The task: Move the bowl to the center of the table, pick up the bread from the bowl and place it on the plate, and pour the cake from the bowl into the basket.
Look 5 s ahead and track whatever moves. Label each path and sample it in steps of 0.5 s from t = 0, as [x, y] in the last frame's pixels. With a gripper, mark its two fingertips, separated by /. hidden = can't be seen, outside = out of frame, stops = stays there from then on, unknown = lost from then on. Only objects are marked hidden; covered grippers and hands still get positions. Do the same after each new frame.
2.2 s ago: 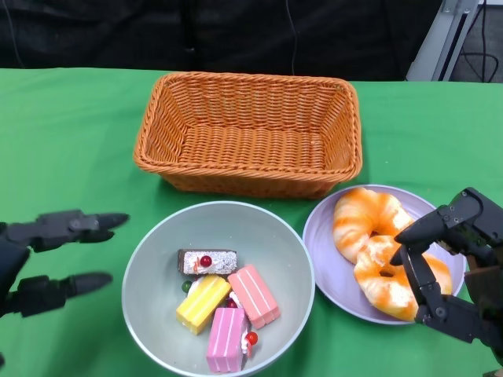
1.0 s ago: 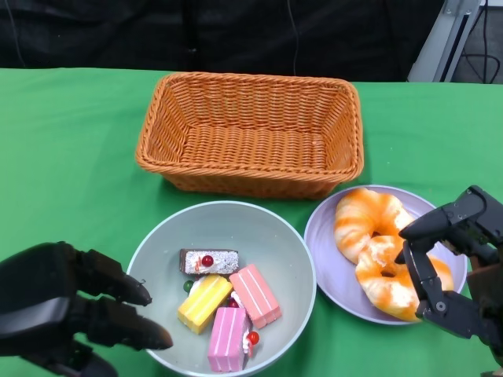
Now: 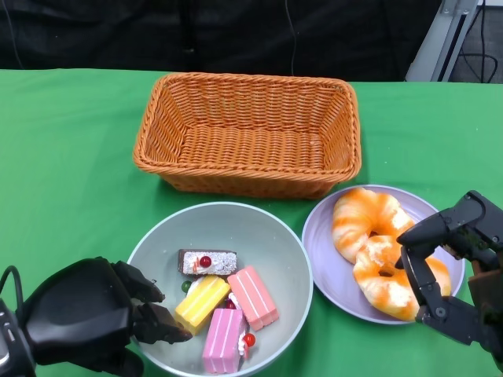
pale green bowl: [217, 291] [216, 290] [215, 289] [215, 278] [214, 277] [199, 258] [216, 194] [233, 137] [248, 96] [292, 68] [310, 61]
chocolate cake slice: [207, 262] [208, 262] [208, 262] [208, 255] [204, 260] [193, 244] [207, 191] [218, 147] hidden hidden hidden
yellow cake slice: [202, 302] [202, 302] [202, 302] [207, 295] [207, 300] [194, 284] [216, 221] hidden hidden hidden hidden
salmon pink cake slice: [252, 298] [253, 297] [253, 296] [255, 283] [255, 282] [244, 262] [257, 195] hidden hidden hidden hidden
magenta pink cake slice: [226, 341] [225, 340] [225, 339] [233, 323] [235, 320] [222, 301] hidden hidden hidden hidden hidden
left robot gripper: [141, 372]/[191, 336] [149, 374]/[195, 340] [157, 375]/[200, 344] [172, 361]/[202, 350] [175, 362]/[197, 340] [159, 348]/[172, 317] [179, 287]/[178, 241] [202, 220]/[193, 164] [226, 170]/[215, 110] [275, 141]/[261, 79] [301, 115]/[276, 55]
right robot gripper: [406, 248]/[397, 240] [407, 248]/[397, 240] [409, 248]/[398, 240] [406, 249]/[396, 240] [404, 251]/[394, 243] [400, 247]/[390, 239] [397, 251]/[387, 242] [390, 260]/[382, 250] [376, 269]/[369, 262] [375, 273]/[363, 266] [375, 273]/[363, 266]

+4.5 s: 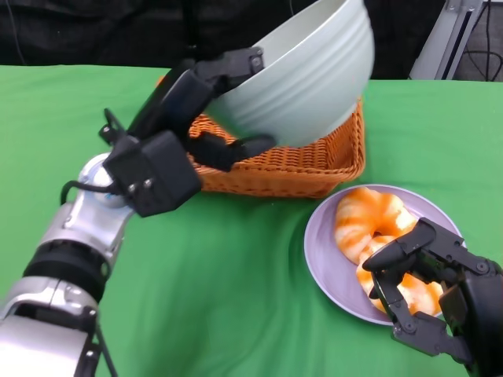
pale green bowl: [292, 68] [310, 61] [329, 55] [313, 62] [298, 69] [287, 72] [285, 62] [283, 50] [281, 35] [284, 36] [287, 86]
left robot gripper: [275, 141]/[261, 79] [301, 115]/[276, 55] [326, 90]/[291, 31] [312, 69]/[274, 41] [297, 49]/[256, 51] [282, 32]/[241, 53] [272, 21]/[234, 45] [268, 21]/[229, 32] [274, 38]/[229, 14] [273, 72]/[233, 18] [240, 157]/[243, 99]

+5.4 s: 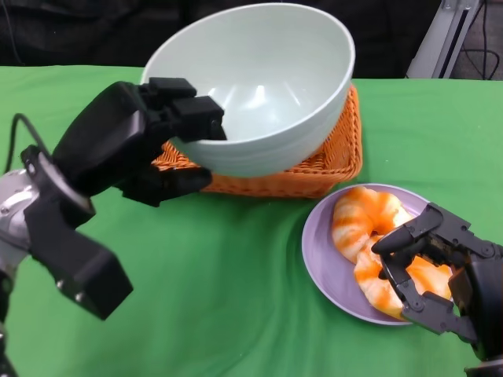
pale green bowl: [249, 90] [207, 163] [198, 243] [187, 274] [191, 268] [200, 265] stops
left robot gripper: [211, 177]/[226, 141] [161, 253]/[178, 243] [133, 309]/[154, 307] [122, 337]/[142, 337] [135, 340]/[153, 335] [149, 344]/[180, 323] [158, 342]/[205, 299] [169, 303]/[203, 245] [179, 265]/[200, 191] [207, 261]/[217, 238] [205, 270]/[216, 271]
right robot gripper: [384, 256]/[372, 249] [385, 247]/[375, 240] [388, 249]/[378, 240] [390, 250]/[378, 241] [385, 251]/[374, 243] [381, 251]/[370, 243] [380, 251]/[369, 243] [380, 251]/[369, 243] [381, 252]/[370, 244] [377, 253]/[368, 246] [355, 259]/[347, 251]

